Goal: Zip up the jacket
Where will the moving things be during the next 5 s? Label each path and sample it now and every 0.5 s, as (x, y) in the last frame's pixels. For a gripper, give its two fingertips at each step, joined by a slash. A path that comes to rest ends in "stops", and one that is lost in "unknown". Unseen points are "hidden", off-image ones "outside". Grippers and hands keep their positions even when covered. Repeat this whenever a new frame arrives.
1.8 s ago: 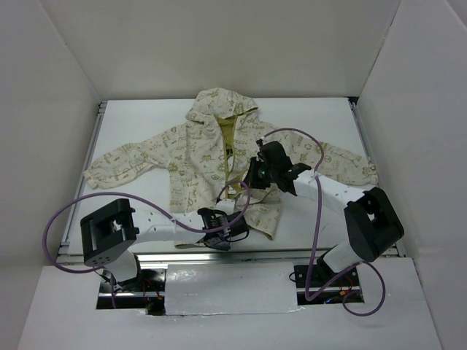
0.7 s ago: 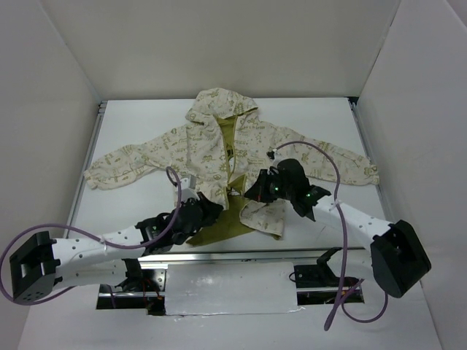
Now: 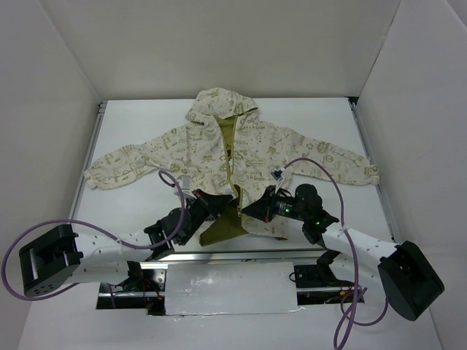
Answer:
robot's right gripper: (242, 210)/(242, 210) (244, 204)/(244, 204) (244, 201)/(244, 201) (243, 200)/(243, 200) (243, 201)/(243, 201) (243, 201)/(243, 201) (243, 200)/(243, 200) (242, 197)/(242, 197) (242, 197)/(242, 197) (243, 203)/(243, 203) (242, 203)/(242, 203)

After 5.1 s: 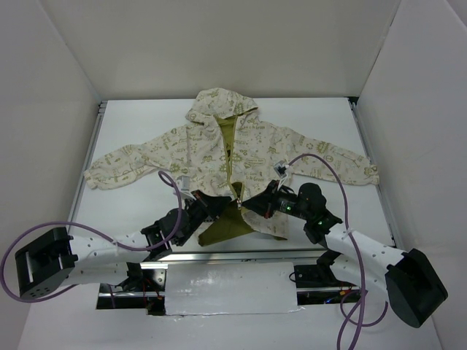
robot's left gripper: (229, 197)/(229, 197) (230, 197)/(230, 197) (229, 197)/(229, 197) (230, 197)/(230, 197) (231, 198)/(231, 198) (234, 199)/(234, 199) (232, 203)/(232, 203) (230, 209)/(230, 209) (236, 210)/(236, 210) (233, 206)/(233, 206) (232, 208)/(232, 208)

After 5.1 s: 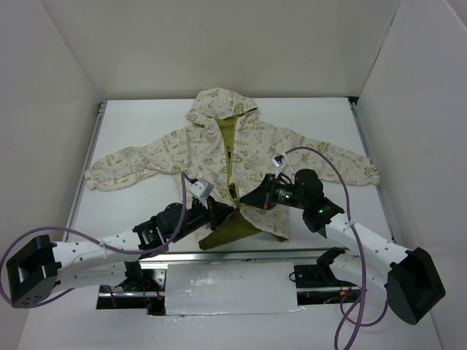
robot's left gripper: (233, 209)/(233, 209) (233, 222)/(233, 222) (226, 234)/(226, 234) (228, 238)/(228, 238) (232, 238)/(232, 238) (237, 235)/(237, 235) (238, 235)/(238, 235) (239, 232)/(239, 232) stops
robot's right gripper: (241, 198)/(241, 198) (238, 202)/(239, 202) (236, 211)/(239, 210) (236, 225)/(241, 222) (235, 246)/(242, 248) (233, 240)/(237, 242) (235, 235)/(238, 237) (234, 239)/(239, 242) (234, 235)/(240, 237) (237, 231)/(241, 233) (240, 229)/(242, 230)

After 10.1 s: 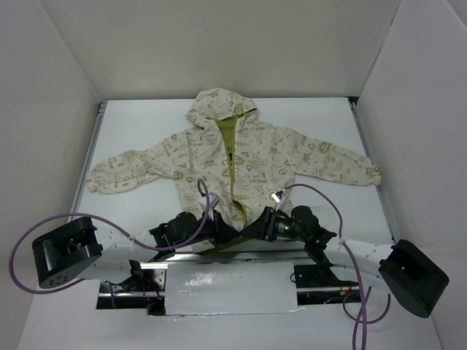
robot's right gripper: (240, 231)/(244, 233) (239, 232)/(242, 233) (237, 231)/(239, 232) (237, 231)/(240, 231) (239, 229)/(241, 230) (239, 231)/(240, 231) (237, 232)/(238, 232) (238, 232)/(238, 232) (241, 235)/(241, 235) (239, 227)/(239, 227) (233, 206)/(233, 206)

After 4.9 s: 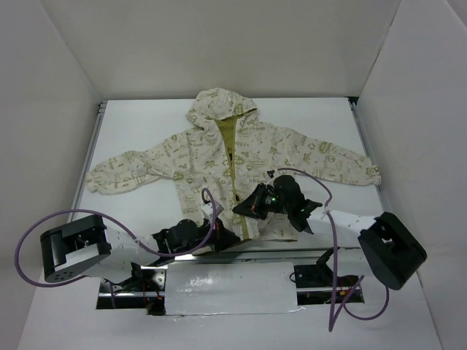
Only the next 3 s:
cream printed hooded jacket: (234, 170) (234, 171) (235, 173) (244, 167) stops
robot's left gripper: (240, 238)/(240, 238) (235, 244)/(235, 244) (233, 247)/(233, 247) (226, 238)/(226, 238) (213, 227)/(233, 233) (144, 180)/(165, 165) (106, 184)/(133, 171)
robot's right gripper: (234, 209)/(234, 209) (227, 179)/(227, 179) (228, 136)/(228, 136) (243, 99)/(243, 99) (248, 76)/(255, 90) (267, 113)/(287, 116) (328, 182)/(352, 186)

